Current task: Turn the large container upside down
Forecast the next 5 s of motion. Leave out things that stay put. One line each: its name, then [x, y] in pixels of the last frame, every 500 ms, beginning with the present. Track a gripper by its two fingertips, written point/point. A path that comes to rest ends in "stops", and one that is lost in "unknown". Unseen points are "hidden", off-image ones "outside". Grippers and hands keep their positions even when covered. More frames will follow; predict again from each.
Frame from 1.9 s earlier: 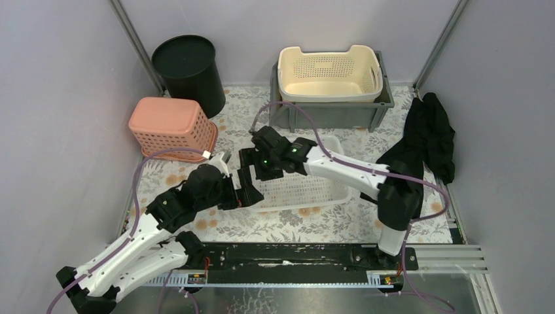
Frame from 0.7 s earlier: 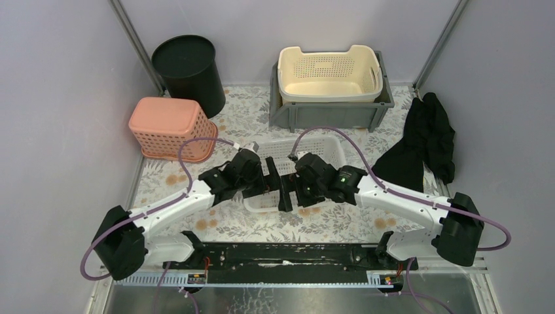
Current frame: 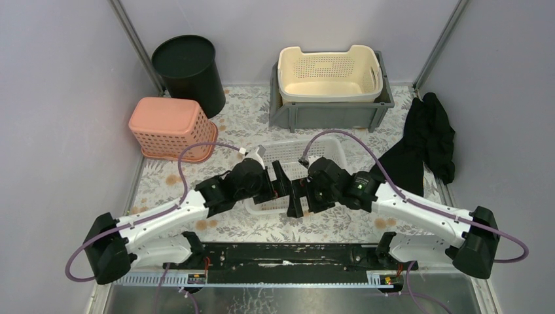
robot's left gripper: [277, 195]/[297, 188] [275, 199]/[293, 193] [270, 202]/[288, 197] [274, 202]/[294, 199] [273, 198]/[293, 195] [271, 197]/[292, 194] [269, 196]/[291, 193] [265, 179]/[288, 176] [244, 174]/[266, 167] [238, 181]/[260, 173] [238, 183]/[260, 176]
robot's right gripper: [288, 213]/[310, 207] [293, 217]/[315, 213] [293, 218]/[315, 216] [290, 216]/[313, 214] [289, 210]/[311, 206] [289, 204]/[311, 199] [288, 204]/[311, 199] [286, 190]/[310, 184] [293, 181]/[317, 177] [298, 178]/[323, 177] [300, 179]/[324, 178]

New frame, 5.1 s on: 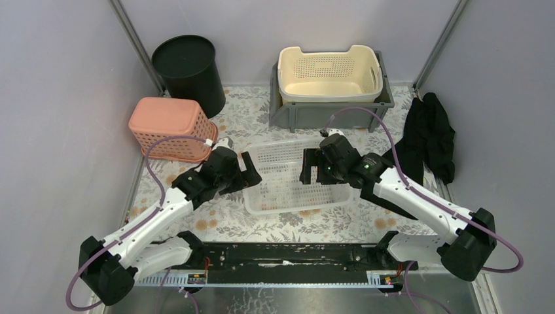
robot's left gripper: [238, 184]/[259, 177] [238, 187]/[260, 180] [238, 187]/[260, 180] [236, 177]/[258, 171] [235, 170]/[257, 163] [233, 167]/[255, 159] [229, 176]/[249, 168] [225, 179]/[245, 172] [222, 183]/[242, 176] [218, 185]/[237, 178] [216, 184]/[234, 178]
robot's right gripper: [301, 178]/[325, 177] [312, 170]/[336, 173] [322, 162]/[345, 166] [324, 145]/[348, 148] [327, 141]/[348, 143] [308, 148]/[329, 149] [273, 167]/[294, 165] [254, 179]/[276, 175] [251, 184]/[275, 179] [245, 183]/[268, 179] [240, 183]/[263, 179]

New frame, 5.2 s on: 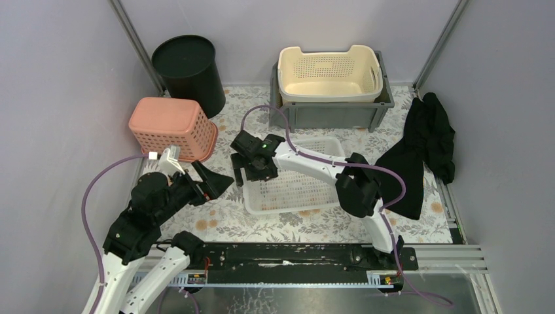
white perforated basket: [297, 176] [298, 176] [303, 175] [309, 172] [311, 168] [303, 164] [286, 160] [269, 162] [254, 167] [239, 160] [248, 168]
robot's left gripper: [215, 184]/[233, 179] [215, 184]/[233, 178] [214, 183]/[232, 178] [214, 183]/[231, 178] [213, 183]/[230, 178] [211, 180]/[228, 175] [210, 178]/[226, 174] [208, 176]/[224, 172] [205, 173]/[221, 168] [204, 163]/[222, 157] [213, 160]/[231, 152]
robot's right gripper: [242, 185]/[265, 180] [243, 186]/[266, 180] [249, 186]/[269, 180] [256, 184]/[265, 182] [263, 184]/[268, 182] [254, 178]/[260, 176] [242, 168]/[247, 167] [233, 162]/[238, 161] [231, 153]/[234, 155] [232, 138]/[234, 141] [257, 146]/[258, 148]

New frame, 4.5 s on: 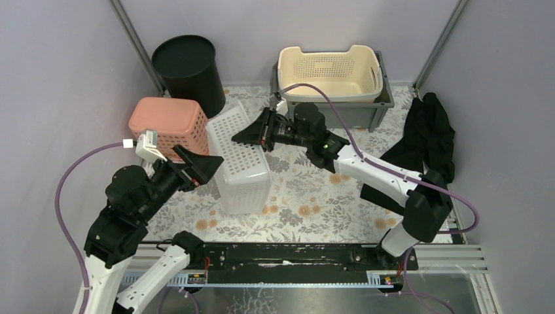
white perforated basket: [238, 160] [249, 168] [255, 178] [253, 181] [251, 184] [249, 186] [248, 188] [248, 190] [250, 191] stops
robot's left gripper: [204, 163]/[222, 156] [214, 160]/[232, 152] [221, 162]/[238, 155] [224, 165]/[240, 157] [225, 166]/[241, 158] [225, 167]/[242, 159] [227, 167]/[243, 159] stops
robot's right gripper: [233, 138]/[235, 140] [258, 146]/[259, 148] [275, 161]/[280, 169] [286, 175]/[292, 184] [284, 174]/[289, 183] [282, 175]/[285, 185] [284, 177]/[285, 188] [289, 182]/[290, 194] [292, 182]/[293, 194] [293, 185]/[297, 197] [296, 190]/[303, 201]

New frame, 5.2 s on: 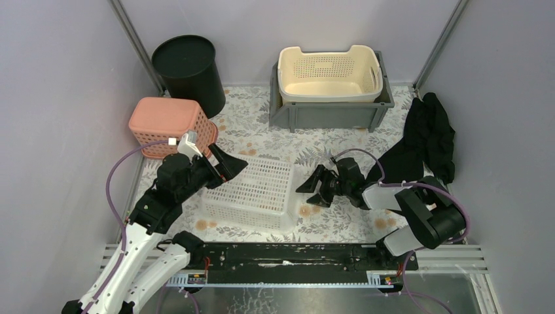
white perforated basket: [252, 193] [252, 193] [252, 193] [252, 193] [252, 193] [252, 193] [252, 193] [251, 193] [243, 193] [237, 193] [236, 193]
robot's right gripper: [297, 190]/[307, 200] [299, 188]/[315, 197] [306, 188]/[325, 196] [312, 191]/[332, 198] [311, 186]/[330, 193] [310, 187]/[329, 193] [305, 180]/[317, 184] [291, 183]/[299, 185] [276, 183]/[285, 186] [276, 185]/[289, 188] [281, 191]/[295, 195]

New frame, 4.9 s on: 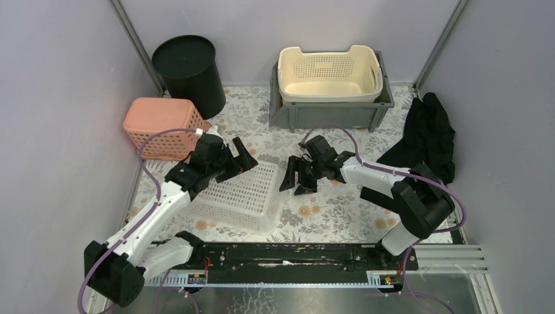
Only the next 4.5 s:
white perforated basket: [236, 193] [236, 193] [235, 193] [234, 195] [231, 202] [230, 206] [230, 208] stops
robot's left gripper: [235, 170]/[255, 161] [237, 151]/[258, 142] [228, 148]/[249, 138] [228, 150]/[249, 141] [226, 156]/[246, 147] [225, 159]/[245, 149] [224, 161]/[244, 151] [224, 163]/[244, 153] [222, 165]/[243, 155] [222, 151]/[243, 142]
robot's right gripper: [280, 190]/[294, 193] [282, 192]/[296, 196] [283, 193]/[296, 197] [282, 195]/[292, 197] [282, 196]/[292, 199] [282, 195]/[291, 198] [282, 195]/[291, 198] [282, 196]/[292, 199] [282, 197]/[292, 200] [279, 205]/[289, 208]

